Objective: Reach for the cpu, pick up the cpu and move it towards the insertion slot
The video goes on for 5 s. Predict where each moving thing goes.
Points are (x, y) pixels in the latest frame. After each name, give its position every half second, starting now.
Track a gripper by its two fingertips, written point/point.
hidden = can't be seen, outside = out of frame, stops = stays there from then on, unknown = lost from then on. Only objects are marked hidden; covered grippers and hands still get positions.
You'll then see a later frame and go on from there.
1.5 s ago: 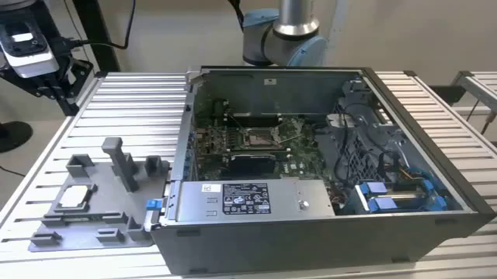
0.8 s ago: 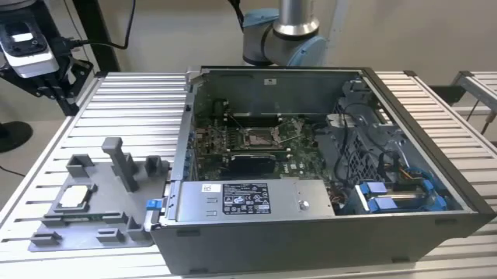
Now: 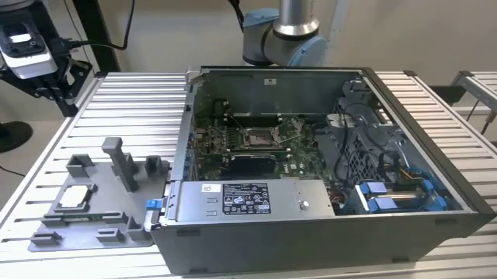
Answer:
gripper: (71, 112)/(71, 112) (68, 115)/(68, 115) (62, 121)/(62, 121) (54, 127)/(54, 127) (47, 131)/(47, 131) (43, 132)/(43, 132) (39, 133)/(39, 133) (35, 133)/(35, 133) stops

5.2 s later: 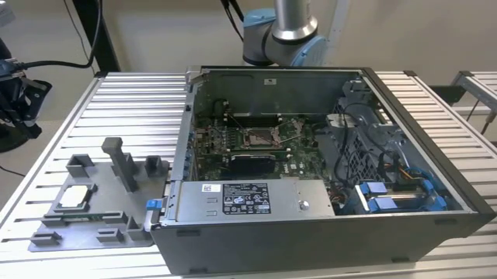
gripper: (34, 133)/(34, 133) (58, 127)/outside (58, 127)/outside (59, 128)/(0, 129) (60, 130)/(2, 131) (60, 131)/(2, 132) (60, 131)/(2, 132) (61, 132)/(3, 133) (62, 133)/(5, 135) stops

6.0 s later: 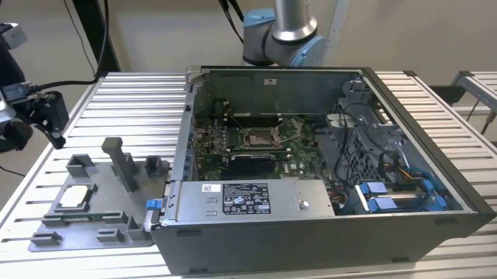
gripper: (66, 140)/(10, 141) (67, 141)/(11, 143) (68, 143)/(13, 145) (69, 146)/(15, 147) (71, 148)/(17, 150) (74, 151)/(21, 153) (76, 153)/(23, 155) (78, 156)/(26, 158) (79, 158)/(28, 160) (81, 160)/(30, 162) (83, 163)/(32, 165)

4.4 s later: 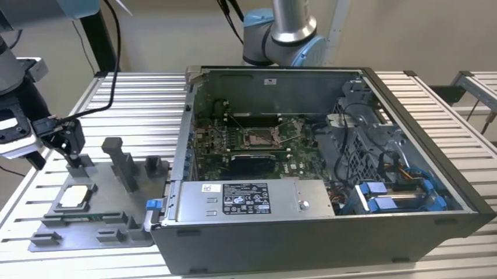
gripper: (81, 160)/(29, 162) (82, 162)/(32, 164) (83, 165)/(33, 167) (83, 167)/(34, 169) (84, 170)/(34, 172) (85, 174)/(36, 175) (86, 176)/(38, 178) (87, 179)/(39, 181) (88, 182)/(41, 183) (89, 184)/(42, 186) (90, 187)/(44, 188)

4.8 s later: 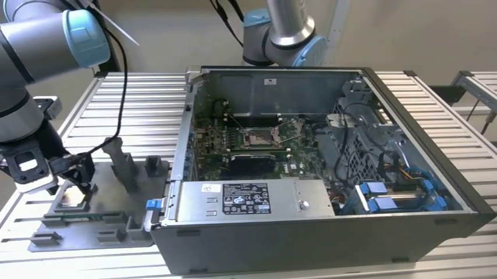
gripper: (90, 186)/(43, 187) (90, 188)/(44, 189) (91, 189)/(45, 191) (91, 191)/(46, 192) (92, 192)/(47, 193) (92, 192)/(47, 193) (92, 192)/(47, 194) (92, 192)/(47, 194) (92, 192)/(47, 194) (90, 193)/(50, 194) (72, 196)/(72, 196)

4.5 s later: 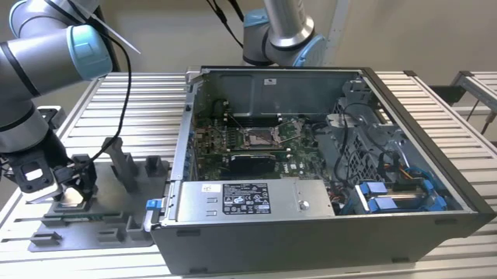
silver square CPU: (74, 196) (73, 195) (73, 195) (71, 194) (69, 191) (67, 189) (65, 187) (63, 185) (62, 184) (60, 182) (58, 180)
gripper: (90, 193)/(50, 194) (72, 196)/(72, 196) (72, 196)/(72, 196) (71, 195)/(71, 195) (70, 193)/(70, 193) (68, 191)/(68, 191) (67, 189)/(67, 189) (66, 187)/(66, 187) (64, 185)/(64, 185) (63, 184)/(63, 184) (62, 182)/(62, 182)

